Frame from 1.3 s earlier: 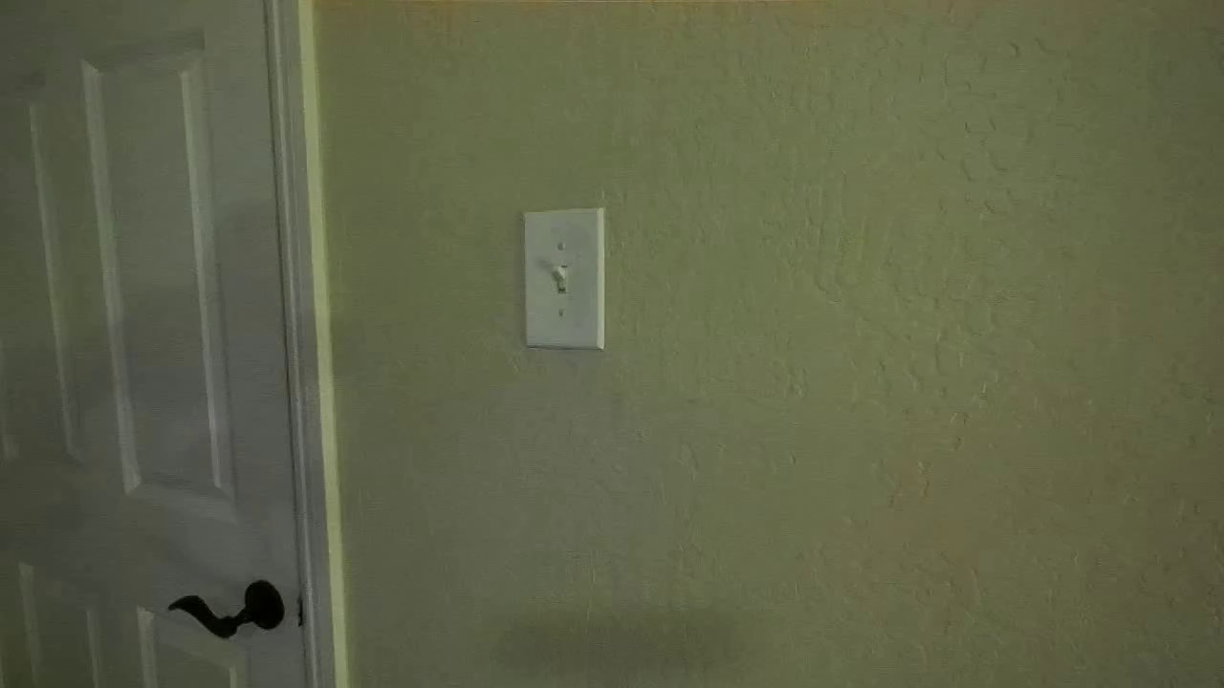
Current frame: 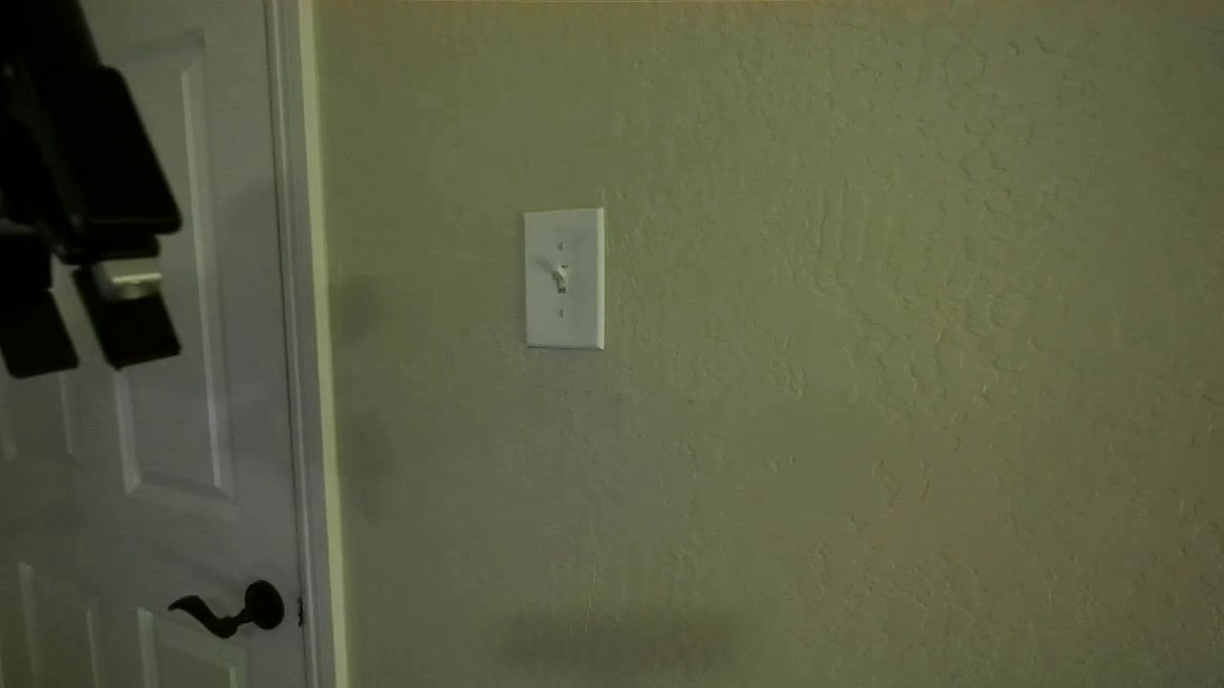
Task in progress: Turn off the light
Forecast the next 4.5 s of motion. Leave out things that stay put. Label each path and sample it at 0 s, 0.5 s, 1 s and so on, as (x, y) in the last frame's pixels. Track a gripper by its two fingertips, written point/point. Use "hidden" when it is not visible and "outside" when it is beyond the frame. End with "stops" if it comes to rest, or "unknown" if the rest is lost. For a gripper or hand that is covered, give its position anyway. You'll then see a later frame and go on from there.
black robot gripper: (44, 373)/(143, 361) (137, 365)/(238, 354) (231, 357)/(333, 347) (329, 334)/(423, 324) (424, 301)/(494, 292) (502, 267)/(527, 262) (533, 267)/(542, 264) (540, 285)/(550, 281) (548, 302)/(557, 298) (508, 357)/(520, 353)

